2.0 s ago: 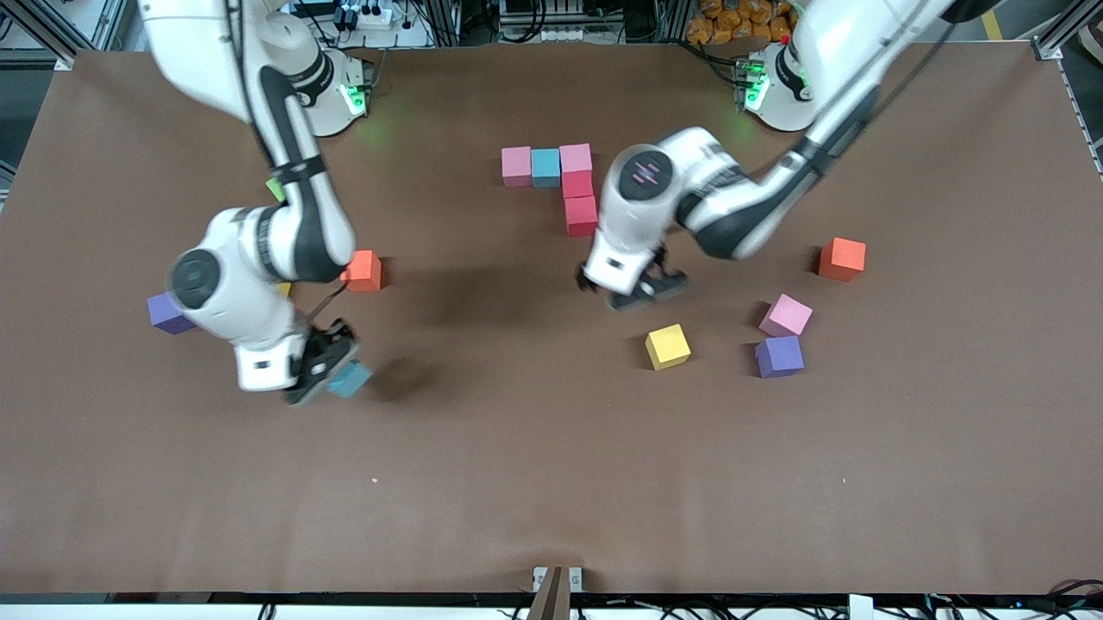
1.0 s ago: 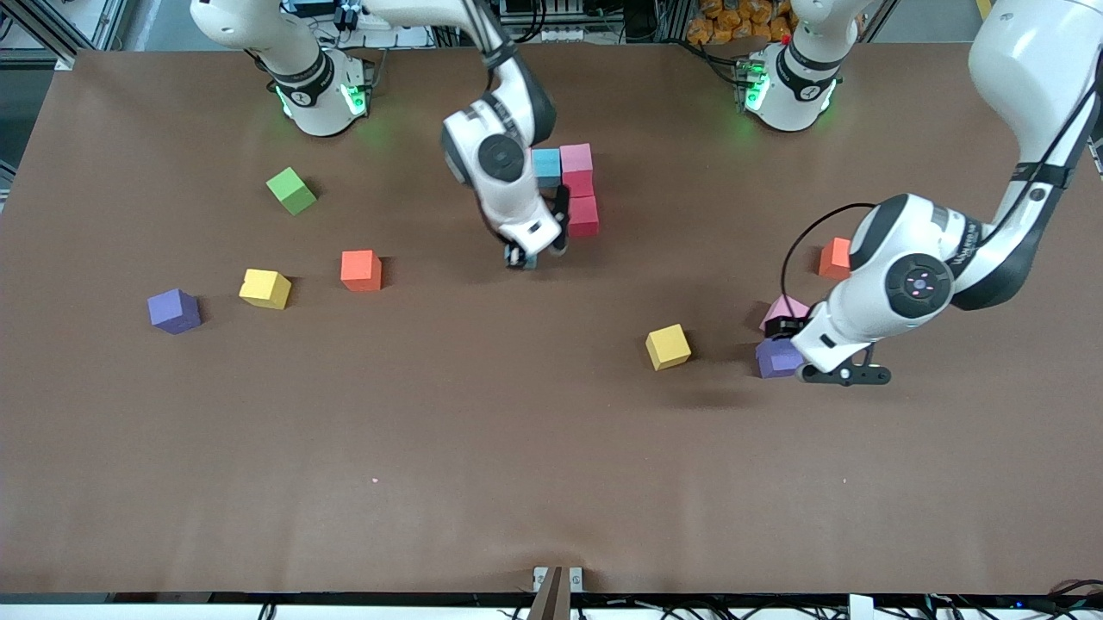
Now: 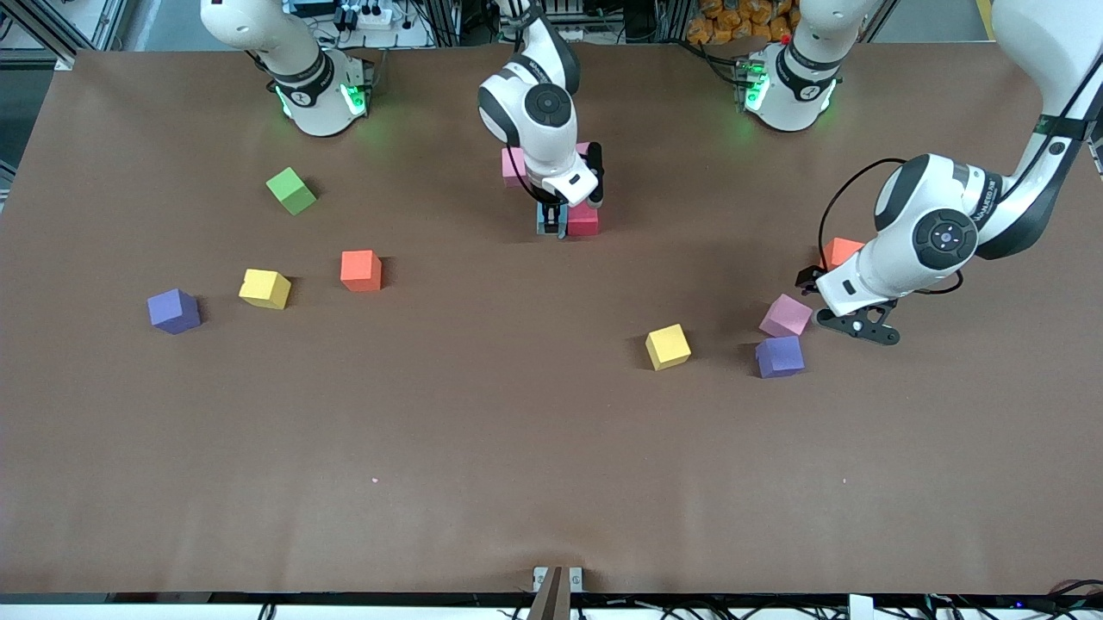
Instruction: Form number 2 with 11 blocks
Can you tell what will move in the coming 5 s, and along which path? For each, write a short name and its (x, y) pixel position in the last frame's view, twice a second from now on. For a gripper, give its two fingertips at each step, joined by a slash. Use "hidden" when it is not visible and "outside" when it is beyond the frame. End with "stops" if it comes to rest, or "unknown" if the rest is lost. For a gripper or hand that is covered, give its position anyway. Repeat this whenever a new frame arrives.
robot's left gripper: (807, 292)/(855, 306) (786, 289)/(832, 306) (770, 288)/(815, 305) (775, 298)/(820, 314) (773, 298)/(818, 315) (772, 300)/(816, 317) (775, 303)/(819, 320) (771, 303)/(814, 321) (765, 306)/(808, 323) (763, 309)/(805, 324) (780, 319)/(810, 329)
robot's right gripper: (552, 227)/(552, 205) (550, 230)/(550, 200) (552, 233)/(552, 195) (506, 243)/(516, 200) (324, 319)/(361, 283) (190, 324)/(237, 307) (220, 315)/(265, 314) (234, 302)/(278, 303) (242, 292)/(284, 294) (242, 291)/(284, 293) (252, 294)/(280, 293)

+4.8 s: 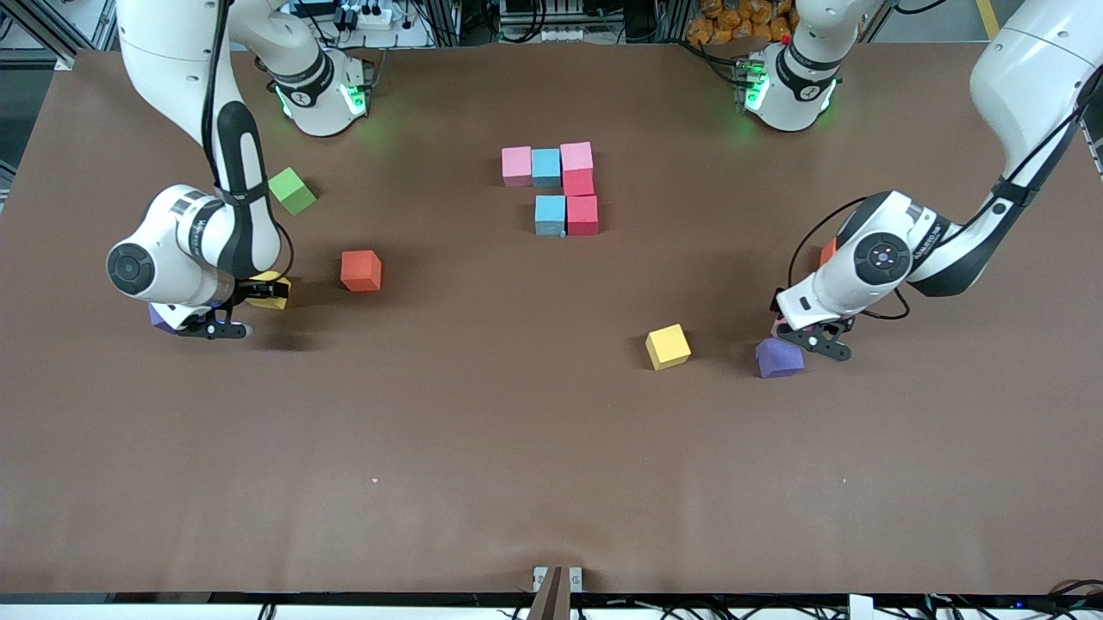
pink block: (789, 320) (767, 313) (709, 288) (636, 253) (582, 221) (546, 207) (510, 193) (504, 196) (508, 205) stops
yellow block: (265, 289) (269, 296) (254, 310) (234, 327) (237, 337) (267, 339) (298, 342) (313, 345) (324, 347) stops
robot's left gripper: (783, 317)/(813, 328) (763, 310)/(794, 319) (701, 292)/(733, 293) (619, 253)/(649, 241) (565, 217)/(588, 193) (531, 183)/(542, 154) (504, 195)/(507, 166) (501, 205)/(503, 178) (506, 217)/(509, 192) stops
robot's right gripper: (246, 291)/(283, 293) (254, 298)/(281, 295) (240, 313)/(267, 309) (214, 336)/(244, 331) (235, 349)/(266, 343) (334, 339)/(361, 328) (292, 350)/(319, 342) (293, 357)/(320, 349) (307, 355)/(334, 347) (313, 361)/(340, 355) (328, 361)/(355, 355)

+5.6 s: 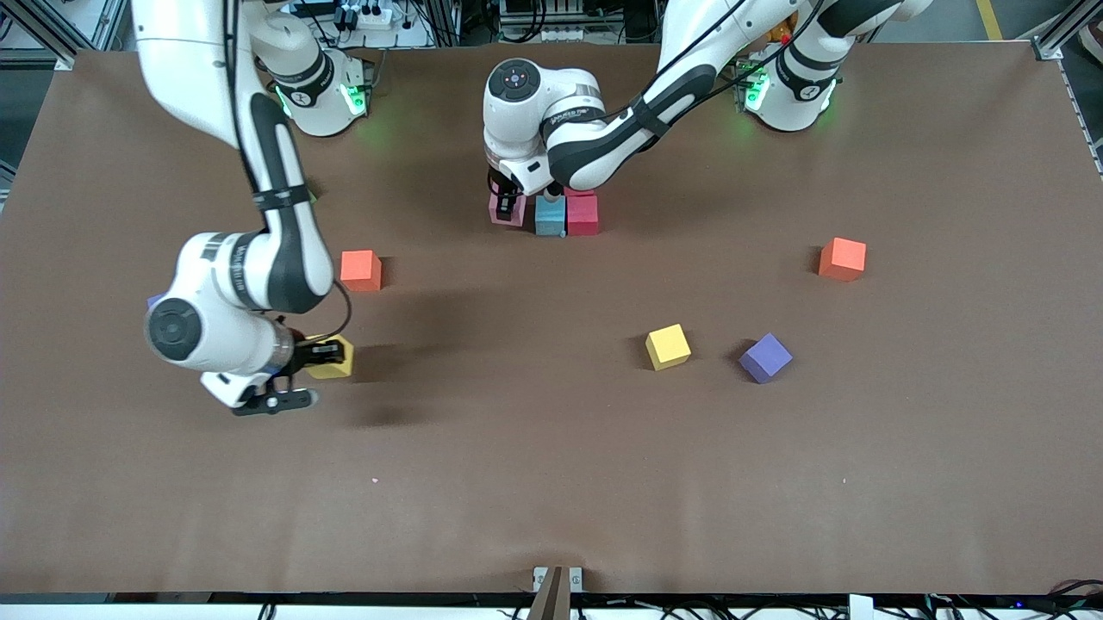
yellow block: (329, 356) (261, 359) (227, 363) (192, 367) (198, 366) (209, 363) (221, 359) (229, 355) (222, 352) stops
robot's right gripper: (311, 362)/(338, 358) (231, 363)/(258, 363) (187, 362)/(214, 366) (165, 368)/(192, 372) (170, 368)/(198, 372) (189, 365)/(215, 367) (199, 362)/(226, 364) (209, 357)/(236, 359) (195, 355)/(224, 357) stops

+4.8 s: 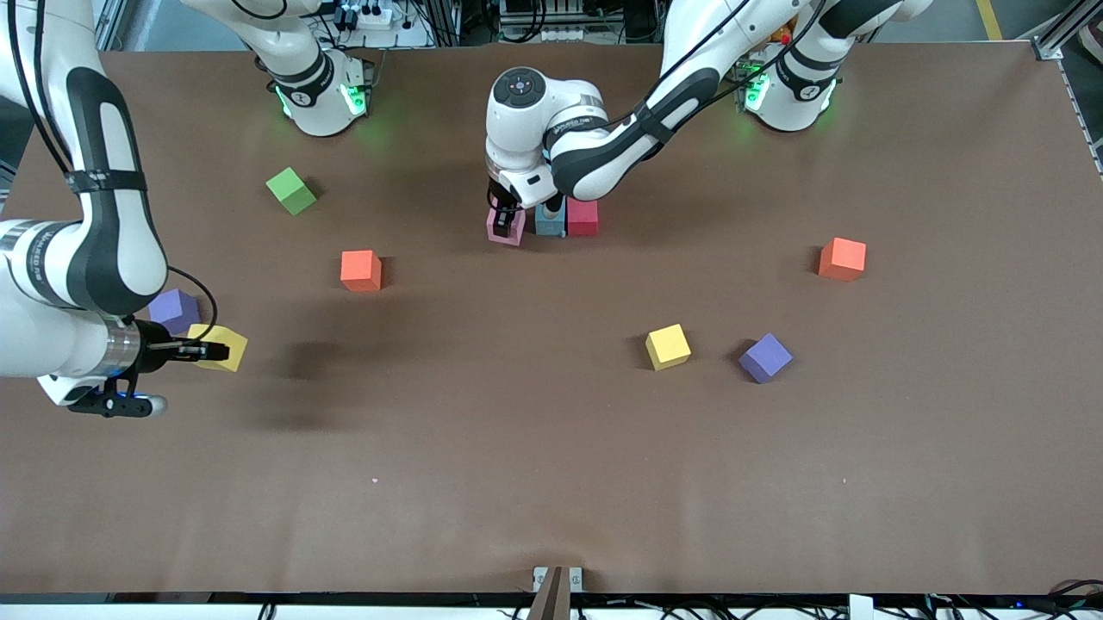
yellow block: (219, 348) (219, 348) (221, 346) (222, 346) (222, 346) (224, 345) (226, 344) (229, 343) (229, 343) (232, 343) (250, 345)
robot's right gripper: (197, 351)/(225, 353) (197, 351)/(225, 353) (199, 349)/(227, 351) (200, 348)/(228, 351) (201, 348)/(228, 350) (202, 347)/(230, 349) (204, 347)/(232, 349) (208, 346)/(235, 348) (209, 346)/(237, 348) (212, 346)/(239, 348) (228, 348)/(256, 348)

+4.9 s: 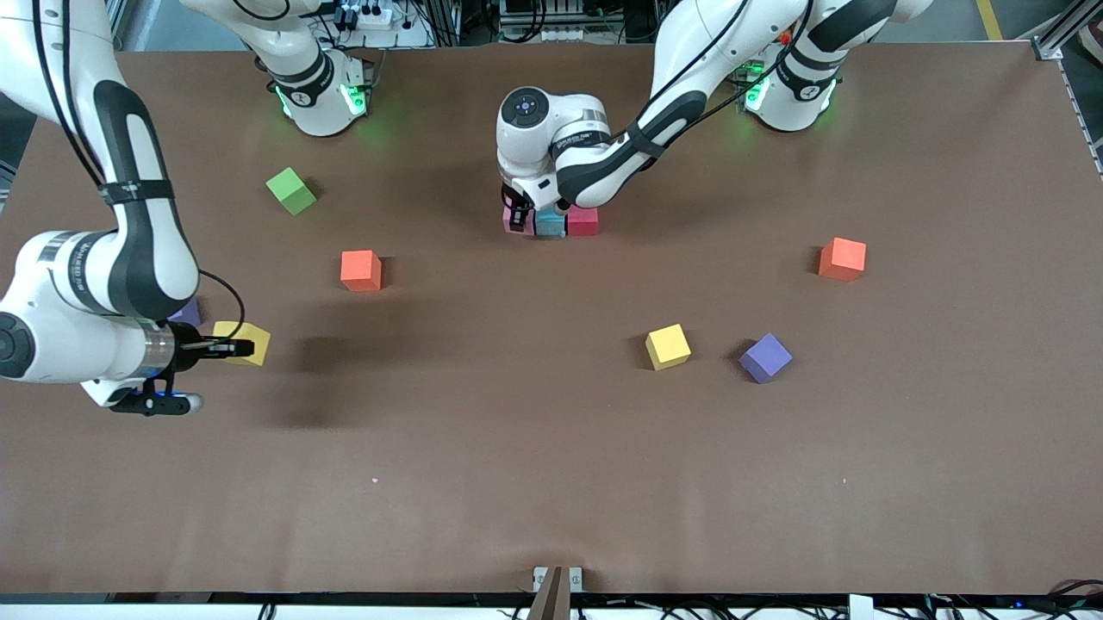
yellow block: (243, 344) (272, 346) (309, 345) (375, 328) (415, 309) (465, 288) (498, 267) (516, 254) (520, 249) stops
robot's left gripper: (519, 226)/(522, 202) (519, 231)/(524, 197) (514, 233)/(519, 196) (514, 233)/(517, 192) (550, 262)/(553, 217) (572, 285)/(596, 245) (629, 322)/(664, 290) (655, 348)/(695, 319) (656, 357)/(697, 332) (663, 359)/(706, 337) (664, 360)/(707, 338)
robot's right gripper: (223, 347)/(250, 348) (253, 351)/(281, 350) (291, 352)/(319, 348) (358, 335)/(386, 332) (404, 312)/(431, 311) (456, 282)/(482, 283) (485, 262)/(510, 265) (501, 251)/(526, 253) (505, 249)/(529, 251) stops

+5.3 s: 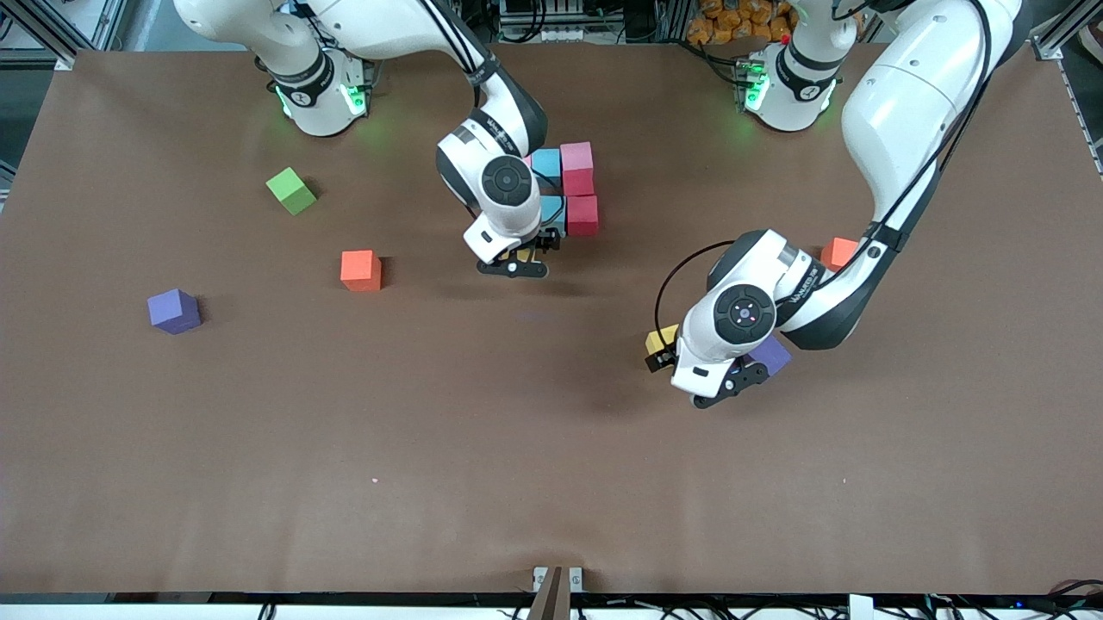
yellow block: (667, 346) (667, 346) (667, 346) (659, 343) hidden (558, 310) (548, 298) (538, 285) (536, 282) (533, 279) (531, 274)
robot's left gripper: (661, 362)/(703, 340) (657, 364)/(698, 342) (650, 363)/(691, 342) (654, 358)/(680, 346) (594, 337)/(620, 332) (549, 317)/(576, 315) (523, 302)/(548, 302) (522, 288)/(547, 286) (519, 284)/(544, 281) (516, 282)/(540, 279) (511, 279)/(536, 276)
robot's right gripper: (500, 246)/(542, 249) (444, 269)/(491, 276) (366, 281)/(412, 281) (341, 279)/(386, 274) (335, 281)/(379, 274) (336, 275)/(379, 269) (336, 272)/(379, 265) stops

